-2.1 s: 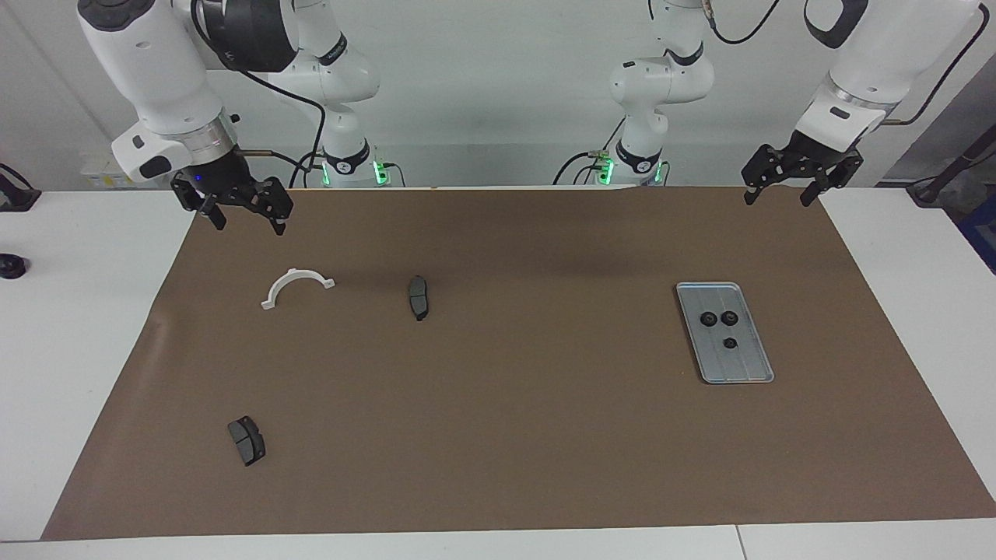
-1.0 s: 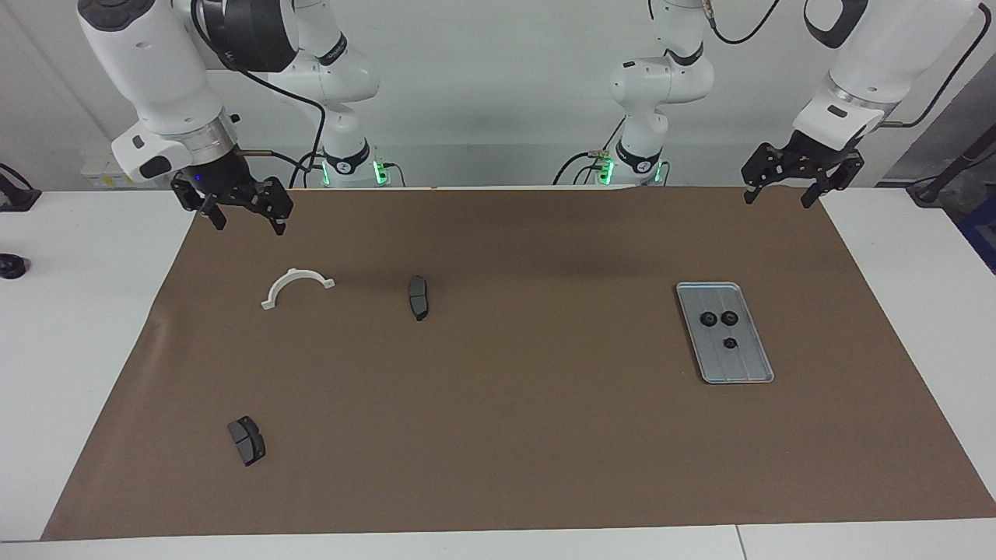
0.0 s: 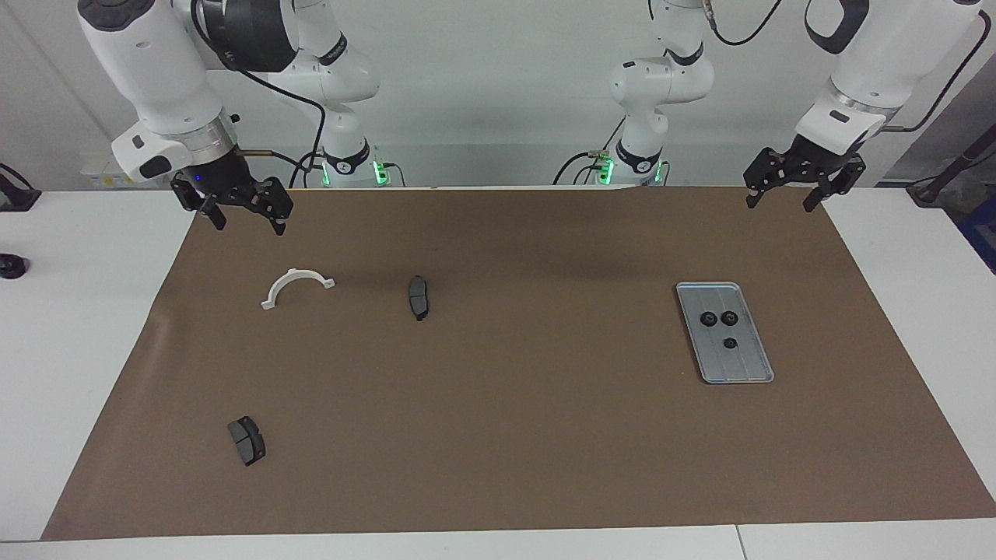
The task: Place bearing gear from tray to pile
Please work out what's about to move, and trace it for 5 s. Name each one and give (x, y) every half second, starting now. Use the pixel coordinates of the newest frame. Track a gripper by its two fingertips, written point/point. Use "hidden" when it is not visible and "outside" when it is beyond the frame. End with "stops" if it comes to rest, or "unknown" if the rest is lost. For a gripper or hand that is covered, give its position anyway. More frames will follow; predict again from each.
small black bearing gear: (730, 342) (730, 342) (730, 342) (730, 342) (730, 342) (729, 343) (728, 345) (735, 334) (621, 328) (533, 337) (512, 345)
robot's left gripper: (755, 205)/(809, 207) (759, 240)/(813, 241) (755, 320)/(803, 319) (743, 343)/(787, 341) (732, 346)/(759, 342) (726, 349)/(749, 345) (732, 350)/(742, 348) (745, 338)/(754, 336) (627, 332)/(637, 328) (511, 342)/(520, 339) (515, 352)/(534, 342)

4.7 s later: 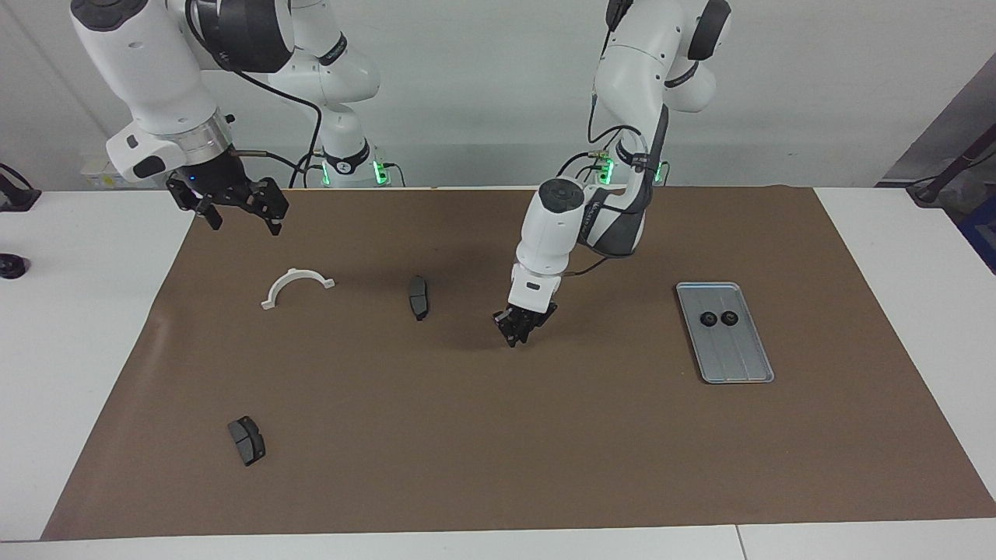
small black bearing gear: (512, 342) (512, 347) (512, 347) (512, 347) (512, 347) (512, 347) (512, 347) (512, 347) (512, 347) (512, 347) (448, 357)
black bearing gear: (708, 319) (708, 319) (708, 319) (708, 319) (708, 319) (708, 319) (708, 320) (730, 305) (701, 292) (685, 290) (626, 296)
robot's left gripper: (513, 351)/(522, 348) (544, 352)/(572, 333) (699, 344)/(713, 309) (726, 328)/(734, 295) (718, 330)/(723, 303) (714, 333)/(718, 309) (714, 331)/(716, 319) (737, 317)/(741, 304) (697, 298)/(706, 286) (686, 297)/(695, 285) (660, 297)/(670, 287)
robot's right gripper: (218, 225)/(273, 231) (218, 231)/(273, 236) (260, 251)/(315, 255) (375, 305)/(424, 311) (458, 336)/(503, 340) (492, 348)/(532, 350) (495, 345)/(523, 346) (501, 346)/(522, 347) (503, 349)/(524, 350) (506, 351)/(517, 351) (480, 355)/(491, 355)

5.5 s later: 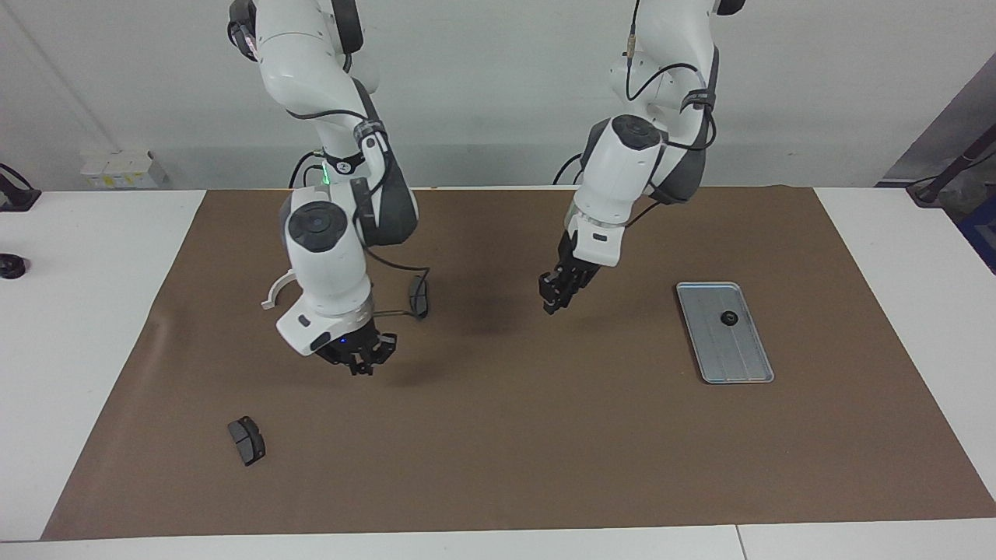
small black bearing gear: (361, 370) (262, 375) (268, 377) (272, 378) (272, 378) (272, 378) (272, 378) (272, 378) (272, 378) (272, 378) hidden
black bearing gear: (551, 305) (496, 341) (497, 343) (498, 344) (498, 344) (498, 344) (499, 344) (500, 344) (438, 374) (383, 400) (332, 415)
black bearing gear: (728, 317) (728, 317) (728, 317) (728, 317) (728, 317) (730, 317) (739, 315) (745, 314) (657, 314) (580, 315) (534, 337)
robot's left gripper: (549, 313)/(561, 307) (494, 350)/(506, 343) (523, 346)/(549, 322) (700, 340)/(709, 304) (743, 339)/(752, 308) (732, 338)/(739, 313) (734, 332)/(738, 321) (754, 317)/(759, 305) (687, 309)/(697, 299) (535, 325)/(546, 320) (497, 360)/(508, 354)
robot's right gripper: (353, 371)/(365, 371) (254, 374)/(266, 375) (249, 378)/(274, 380) (271, 384)/(318, 386) (413, 372)/(458, 370) (474, 355)/(514, 351) (486, 352)/(514, 349) (492, 350)/(508, 349) (439, 379)/(455, 379) (338, 412)/(356, 411) (288, 425)/(307, 423)

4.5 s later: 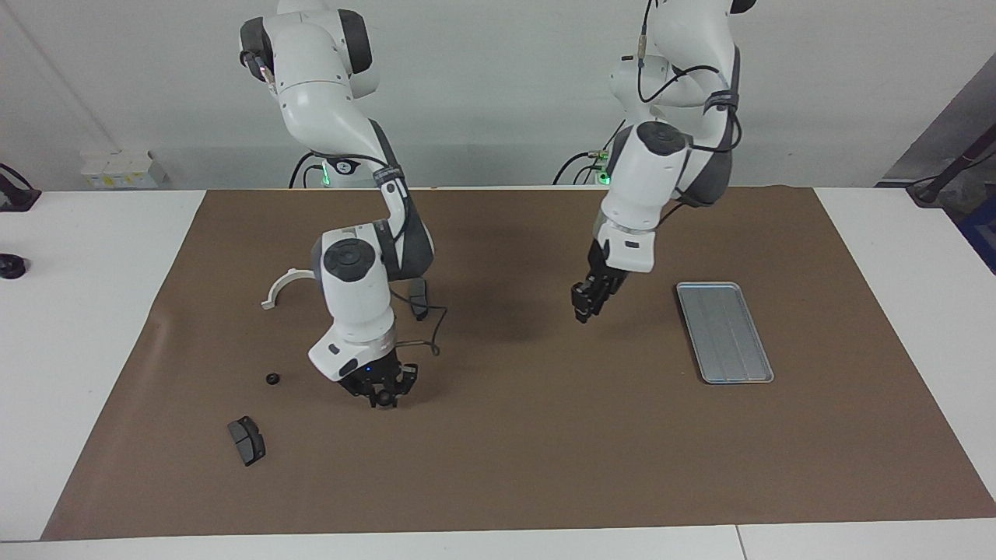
black bearing gear: (384, 400) (334, 415) (294, 426) stops
black bearing gear: (582, 314) (536, 336) (500, 353) (500, 353) (500, 353) (500, 353) (497, 352) (448, 371) (362, 378) (332, 374) (331, 373)
robot's left gripper: (538, 325)/(549, 319) (497, 360)/(508, 354) (521, 356)/(550, 338) (638, 317)/(681, 308) (699, 261)/(749, 261) (729, 220)/(782, 218) (737, 220)/(789, 219) (744, 219)/(795, 217) stops
robot's right gripper: (341, 411)/(359, 411) (290, 424)/(309, 423) (287, 424)/(331, 420) (409, 396)/(452, 393) (473, 365)/(510, 363) (486, 355)/(516, 354) (490, 352)/(506, 352) (454, 367)/(470, 367) (340, 381)/(358, 381) (310, 369)/(337, 369) (286, 343)/(336, 344)

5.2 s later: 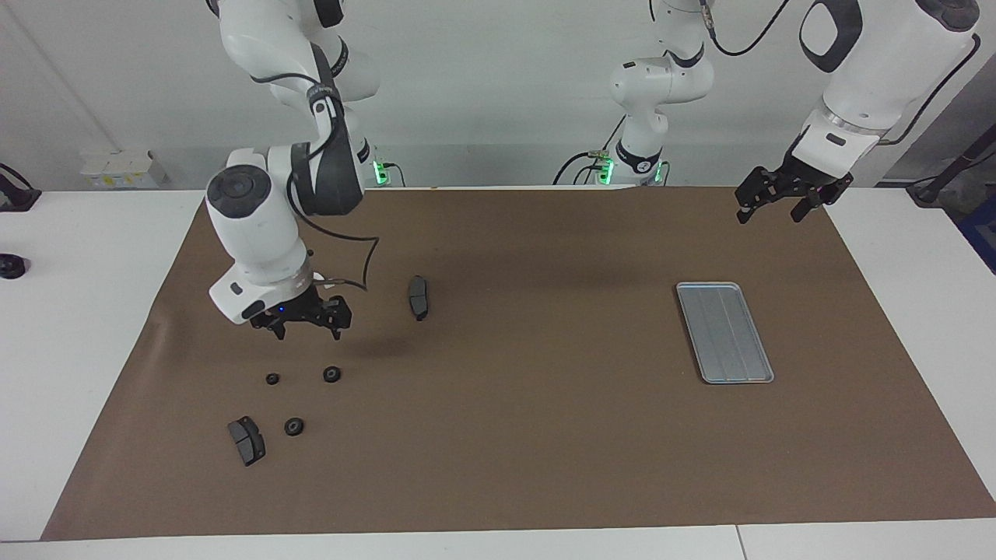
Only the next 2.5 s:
robot's right gripper: (282, 321)/(335, 321) (229, 276)/(284, 275) (193, 253)/(248, 250) (252, 253)/(311, 250) (247, 254)/(304, 252) (244, 254)/(302, 252)

